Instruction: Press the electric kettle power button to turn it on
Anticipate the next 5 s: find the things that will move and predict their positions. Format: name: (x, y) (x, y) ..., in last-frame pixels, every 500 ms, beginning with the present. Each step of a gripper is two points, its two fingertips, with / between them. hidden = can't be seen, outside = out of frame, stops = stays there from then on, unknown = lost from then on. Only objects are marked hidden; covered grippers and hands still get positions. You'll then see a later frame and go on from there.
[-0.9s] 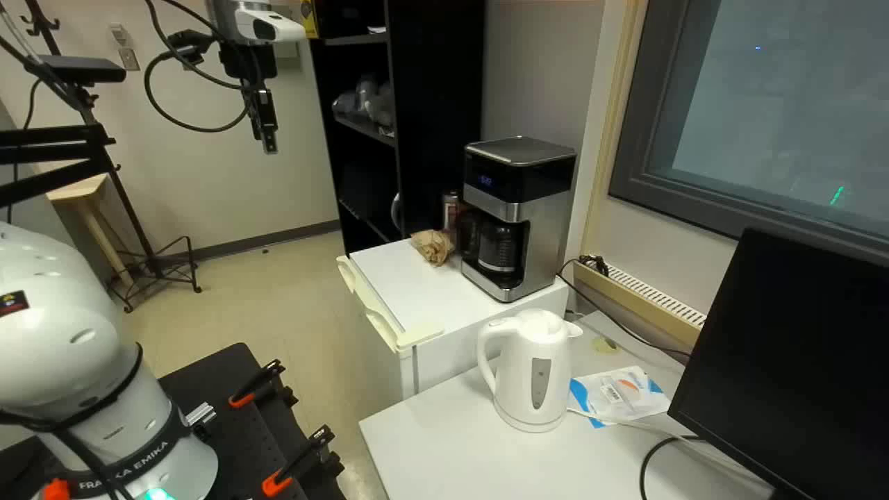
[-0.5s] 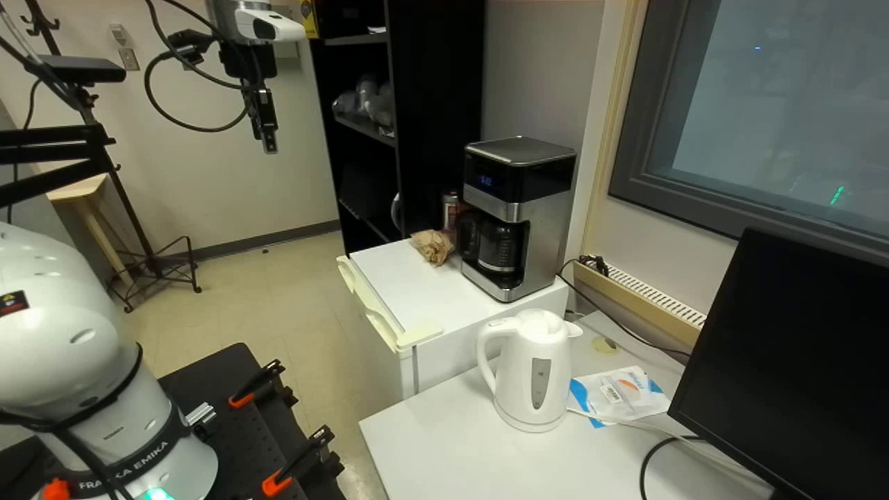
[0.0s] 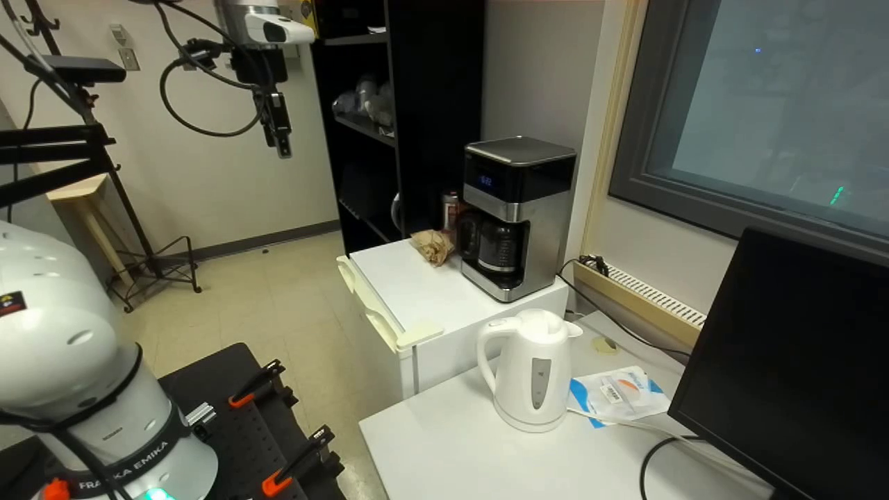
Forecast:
gripper: (288, 158)/(277, 148) (339, 180)/(325, 174) (379, 200)/(362, 196) (399, 226)/(389, 223) (412, 250)/(411, 250) (430, 273)/(430, 273) (448, 290)/(448, 290) (467, 303)/(467, 303) (484, 318)/(485, 317) (499, 321)/(499, 321) (504, 319)/(504, 319)

